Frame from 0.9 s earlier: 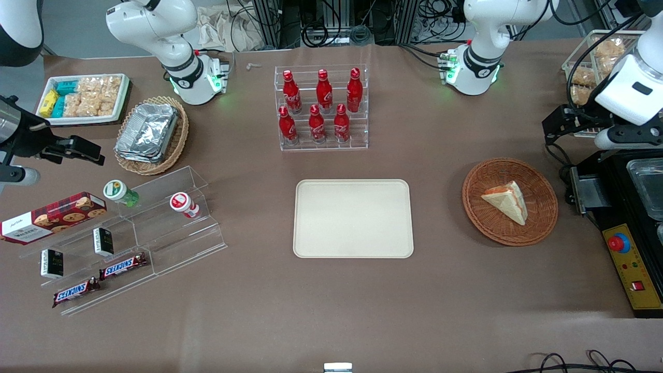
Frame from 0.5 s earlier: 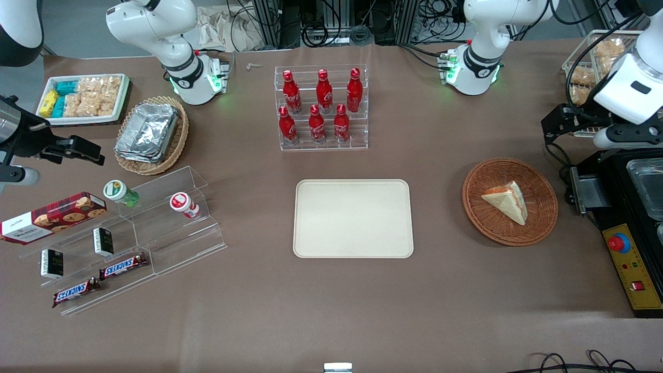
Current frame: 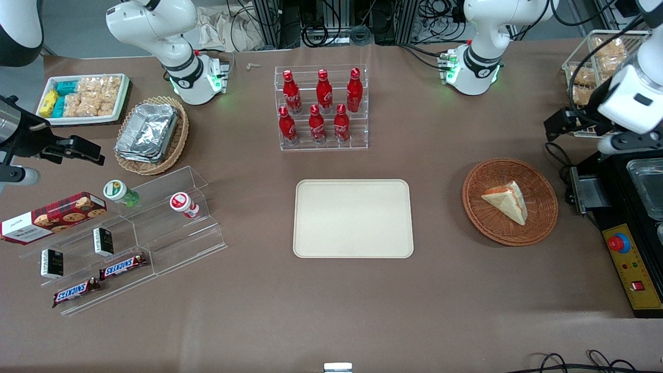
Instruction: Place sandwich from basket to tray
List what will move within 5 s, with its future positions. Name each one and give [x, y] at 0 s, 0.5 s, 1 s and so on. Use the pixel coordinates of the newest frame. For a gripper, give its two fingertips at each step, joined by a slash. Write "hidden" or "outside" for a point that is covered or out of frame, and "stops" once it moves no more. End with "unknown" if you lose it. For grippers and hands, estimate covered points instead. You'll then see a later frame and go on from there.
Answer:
triangular sandwich: [508, 201] [508, 201] [508, 201] [508, 201] [508, 201] [508, 201] [508, 201] [508, 202] [509, 203] [484, 202] [458, 202]
gripper: [549, 139]/[593, 134] [550, 159]/[583, 141] [524, 184]/[545, 161] [513, 197]/[529, 174] [518, 197]/[531, 173] [515, 199]/[527, 176] [510, 203]/[522, 180] [505, 203]/[516, 184] [507, 200]/[510, 194] [488, 184]/[492, 180] [457, 178]/[462, 175]

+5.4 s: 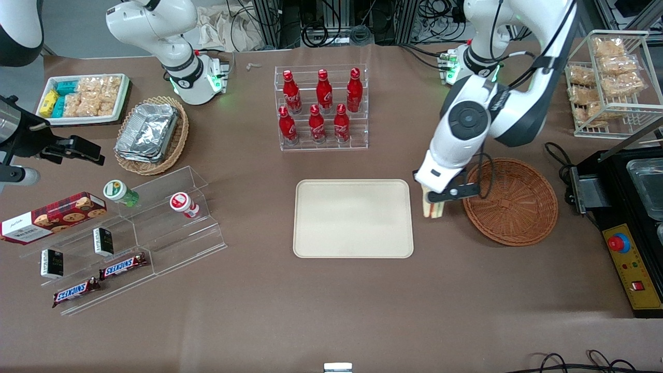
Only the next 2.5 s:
triangular sandwich: [434, 201] [407, 213] [396, 216] stops
gripper: [430, 183]/[435, 182] [403, 197]/[408, 196] [396, 204]/[401, 204] [389, 211]/[410, 211] [399, 208]/[432, 206] [433, 201]/[471, 200]

